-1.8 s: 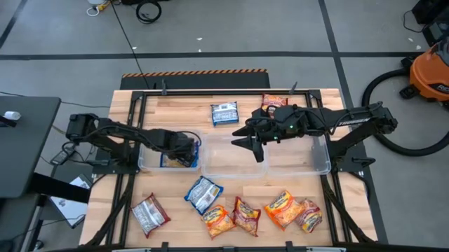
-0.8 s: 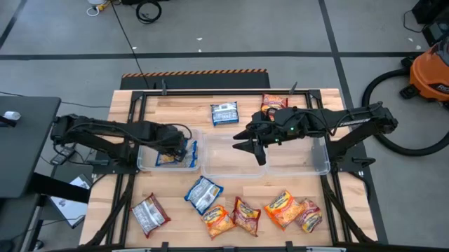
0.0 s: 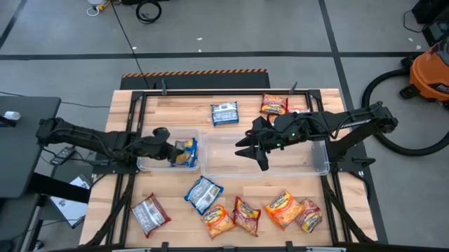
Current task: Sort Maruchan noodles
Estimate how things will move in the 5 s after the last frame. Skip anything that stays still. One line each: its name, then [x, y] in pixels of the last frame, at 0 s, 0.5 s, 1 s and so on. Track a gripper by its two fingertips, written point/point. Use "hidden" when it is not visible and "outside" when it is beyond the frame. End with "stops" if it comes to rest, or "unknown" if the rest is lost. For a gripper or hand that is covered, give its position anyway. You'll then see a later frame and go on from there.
robot's left gripper: [183, 151]/[183, 151] [185, 153]/[186, 153] [184, 153]/[185, 154] [183, 153]/[185, 156] [183, 151]/[185, 154] [184, 146]/[187, 150] [166, 143]/[171, 148] [167, 147]/[172, 150] [168, 151]/[173, 153] [171, 153]/[171, 153] [170, 162]/[170, 162]
robot's right gripper: [235, 154]/[236, 146] [234, 147]/[235, 140] [233, 145]/[235, 137] [233, 145]/[235, 137] [233, 145]/[235, 137] [233, 141]/[235, 134] [234, 122]/[237, 115] [235, 118]/[238, 111] [237, 119]/[240, 112] [240, 124]/[243, 117] [240, 124]/[243, 117]

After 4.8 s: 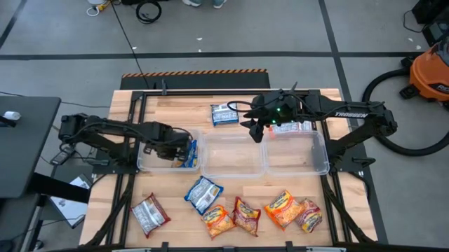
blue noodle packet: [185, 153] [187, 152] [188, 152] [188, 151] [188, 151] [183, 151] [178, 151] [175, 149] [177, 145] [185, 147] [185, 147]
clear plastic bin: [169, 151] [170, 151] [171, 150] [171, 150] [171, 150] [167, 150] [163, 150] [160, 149] [161, 146] [168, 146] [168, 146]
robot's left gripper: [170, 159]/[170, 159] [175, 162]/[175, 162] [181, 159]/[181, 159] [178, 158]/[180, 158] [175, 157]/[179, 158] [178, 153]/[181, 154] [166, 153]/[170, 154] [158, 150]/[162, 152] [159, 156]/[161, 156] [176, 150]/[177, 150] [175, 149]/[175, 149]
robot's right gripper: [240, 124]/[243, 117] [240, 124]/[243, 117] [240, 125]/[243, 118] [240, 125]/[243, 118] [240, 126]/[243, 119] [240, 119]/[244, 113] [229, 124]/[233, 119] [226, 129]/[230, 123] [226, 134]/[230, 127] stops

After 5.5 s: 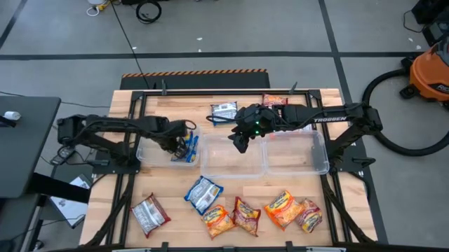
robot's left gripper: [174, 150]/[174, 150] [180, 153]/[180, 153] [180, 152]/[181, 152] [176, 153]/[176, 153] [173, 149]/[173, 149] [164, 142]/[165, 142] [148, 145]/[149, 146] [151, 146]/[152, 146] [159, 116]/[160, 117] [160, 104]/[162, 105] [167, 101]/[169, 102]
robot's right gripper: [228, 137]/[232, 131] [229, 139]/[233, 133] [231, 128]/[235, 122] [231, 126]/[236, 121] [232, 108]/[238, 106] [239, 108]/[245, 106] [234, 112]/[240, 111] [234, 114]/[236, 114] [233, 111]/[233, 111] [233, 113]/[235, 113] [231, 119]/[236, 118]

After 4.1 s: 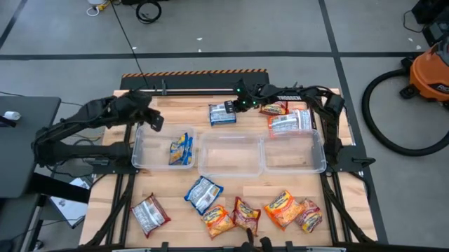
blue noodle packet: [222, 114] [222, 114] [222, 113] [223, 109] [222, 103] [218, 108] [214, 124] [211, 142] [219, 146] [224, 147] [227, 147]
robot's left gripper: [158, 112]/[160, 113] [162, 102]/[164, 103] [168, 101]/[170, 102] [178, 93]/[179, 95] [180, 87]/[182, 89] [196, 86]/[198, 94] [202, 90]/[200, 99] [209, 105]/[204, 113] [219, 124]/[215, 134] [223, 133]/[217, 142] [222, 133]/[220, 137]
robot's right gripper: [233, 109]/[233, 109] [233, 115]/[236, 114] [232, 118]/[236, 118] [231, 113]/[231, 112] [221, 100]/[221, 100] [217, 99]/[217, 99] [210, 116]/[210, 116] [213, 134]/[213, 133] [219, 136]/[219, 136] [224, 141]/[224, 141] [226, 139]/[226, 139]

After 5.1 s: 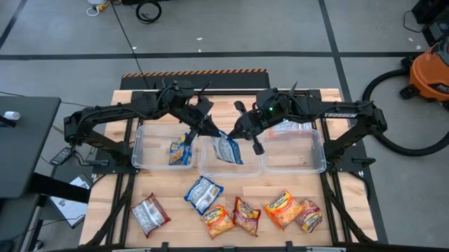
blue noodle packet: [227, 148] [217, 139] [174, 148] [151, 140] [152, 137] [158, 142] [162, 146] [166, 149] [168, 150] stops
robot's left gripper: [221, 135]/[221, 136] [212, 131]/[212, 132] [171, 140]/[171, 140] [144, 127]/[144, 127] [145, 125]/[145, 125] [159, 139]/[159, 139] [166, 144]/[166, 144] [160, 152]/[163, 151] [157, 149]/[164, 148] [184, 152]/[185, 155] [184, 199]/[180, 207]
robot's right gripper: [226, 139]/[226, 139] [229, 128]/[228, 121] [247, 107]/[248, 97] [248, 120]/[248, 112] [254, 147]/[253, 138] [256, 151]/[256, 141] [252, 142]/[253, 133] [247, 146]/[248, 136] [243, 143]/[245, 134] [242, 136]/[244, 127] [242, 136]/[244, 127]

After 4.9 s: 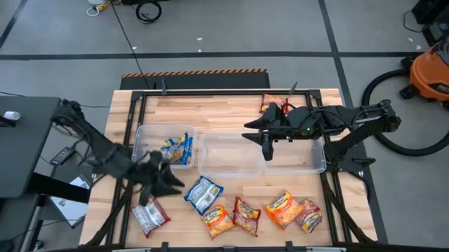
blue noodle packet: [203, 195] [203, 195] [203, 195] [203, 195] [201, 196] [195, 206] [185, 193] [170, 168] [156, 150] [149, 144] [149, 146]
robot's left gripper: [184, 187]/[181, 194] [188, 216]/[187, 223] [188, 215]/[185, 225] [191, 196]/[189, 204] [188, 199]/[186, 204] [183, 214]/[183, 214] [177, 210]/[177, 210] [163, 159]/[163, 159] [147, 137]/[147, 137] [143, 145]/[143, 145] [146, 147]/[146, 148]
robot's right gripper: [242, 135]/[244, 126] [243, 137]/[245, 128] [249, 158]/[250, 148] [254, 167]/[254, 157] [254, 166]/[254, 156] [256, 164]/[257, 154] stops

